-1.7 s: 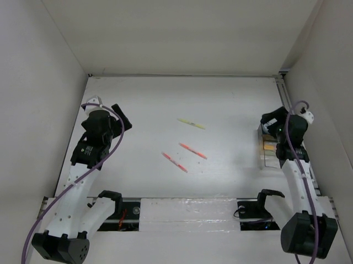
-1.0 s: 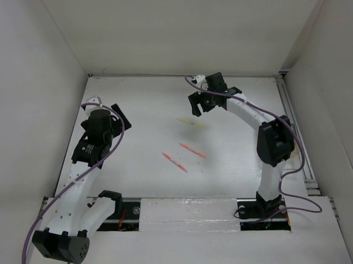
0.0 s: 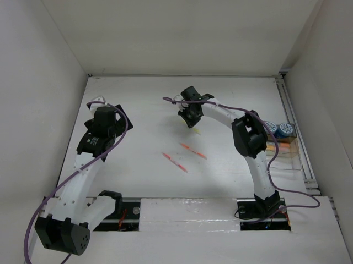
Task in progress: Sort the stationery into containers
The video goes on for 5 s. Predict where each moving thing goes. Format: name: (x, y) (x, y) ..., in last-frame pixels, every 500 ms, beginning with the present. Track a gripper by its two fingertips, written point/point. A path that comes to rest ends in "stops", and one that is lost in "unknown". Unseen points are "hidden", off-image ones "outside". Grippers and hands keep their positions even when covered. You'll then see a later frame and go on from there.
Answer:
yellow highlighter pen: (190, 126) (213, 114) hidden hidden hidden hidden hidden hidden hidden hidden (278, 164)
robot's right gripper: (190, 127)/(191, 126) (203, 118)/(203, 118) (252, 130)/(252, 130) (283, 147)/(283, 147) (288, 154)/(288, 154) (287, 156)/(287, 156) (285, 156)/(285, 156) (281, 159)/(281, 159) (280, 159)/(280, 162) (278, 141)/(283, 153) (201, 116)/(216, 111)

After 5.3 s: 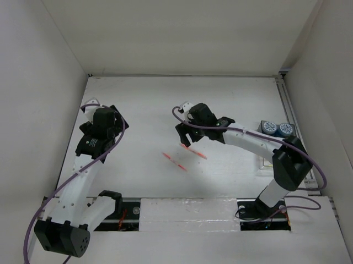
orange highlighter pen: (193, 151) (193, 151) (194, 150) (208, 145) (265, 136) (282, 146) hidden (283, 153) (281, 154) (281, 155) (276, 157)
robot's right gripper: (181, 141)/(192, 132) (186, 151)/(194, 144) (191, 151)/(192, 151) (202, 135)/(202, 135) (272, 137)/(272, 137) (282, 149)/(282, 149) (286, 154)/(286, 154) (284, 155)/(284, 155) (282, 155)/(282, 156) (281, 154)/(283, 157) (280, 150)/(284, 160)

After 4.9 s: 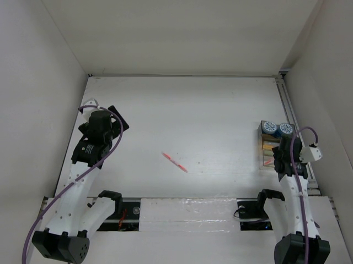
pink highlighter pen: (174, 162) (174, 162) (174, 162) (174, 162) (174, 163) (186, 158) (250, 123) (281, 130) (287, 142) (287, 146) (285, 146)
robot's right gripper: (280, 150)/(284, 160) (275, 146)/(281, 156) (208, 134)/(220, 131) (170, 157)/(179, 148) (170, 165)/(173, 160) (178, 159)/(178, 159) (246, 119)/(246, 119) (283, 127)/(283, 127) (295, 138)/(295, 138) (295, 144)/(295, 144) (292, 142)/(292, 142)

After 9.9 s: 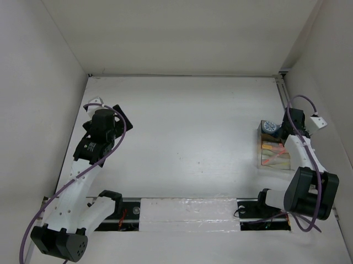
orange highlighter pen: (275, 156) (275, 156) (275, 156) (275, 160) (275, 162) stops
pink highlighter pen: (284, 142) (283, 142) (283, 144) (284, 146) (285, 148) (286, 151) (282, 156) (279, 159) stops
robot's right gripper: (295, 139)/(295, 139) (292, 142)/(292, 142) (292, 146)/(292, 146) (295, 149)/(295, 149) (296, 149)/(296, 149) (296, 150)/(296, 150) (288, 153)/(288, 153) (286, 158)/(286, 158) (281, 159)/(281, 159) (281, 161)/(281, 161) (283, 161)/(283, 161)

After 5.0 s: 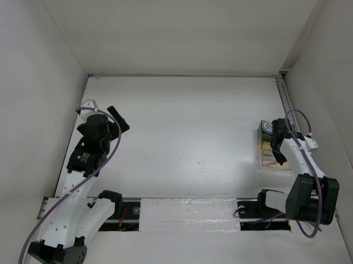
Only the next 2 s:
robot's left gripper: (103, 130)/(123, 119) (103, 130)/(122, 119) (104, 130)/(123, 119) (89, 135)/(109, 121) (72, 150)/(91, 135)
robot's right gripper: (283, 162)/(283, 162) (280, 155)/(286, 165) (279, 130)/(291, 147) (273, 141)/(295, 142) (276, 156)/(299, 151)

